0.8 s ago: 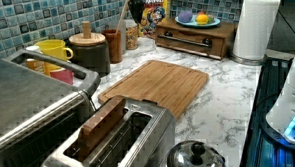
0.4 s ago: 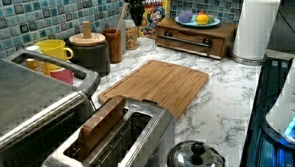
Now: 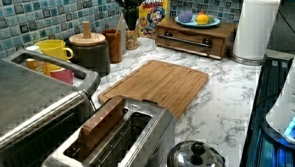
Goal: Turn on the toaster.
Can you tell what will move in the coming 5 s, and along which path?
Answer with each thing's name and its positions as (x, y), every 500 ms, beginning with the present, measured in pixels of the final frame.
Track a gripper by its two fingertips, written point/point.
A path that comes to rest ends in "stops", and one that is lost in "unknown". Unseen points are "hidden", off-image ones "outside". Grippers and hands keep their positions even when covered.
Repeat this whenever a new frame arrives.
brown toast slice: (102, 126) (102, 126) (102, 126) (102, 126) (102, 126) (102, 126) (102, 126) (102, 130) (102, 133) (102, 137) (102, 140)
black robot gripper: (131, 30)/(133, 30) (123, 40)/(125, 39) (123, 51)/(125, 50) (130, 64)/(132, 63) (146, 76)/(147, 74) (156, 81)/(158, 79) (150, 95)/(152, 94) (150, 101)/(151, 100) (149, 108)/(151, 106) (149, 114)/(151, 112) (148, 118)/(150, 117)

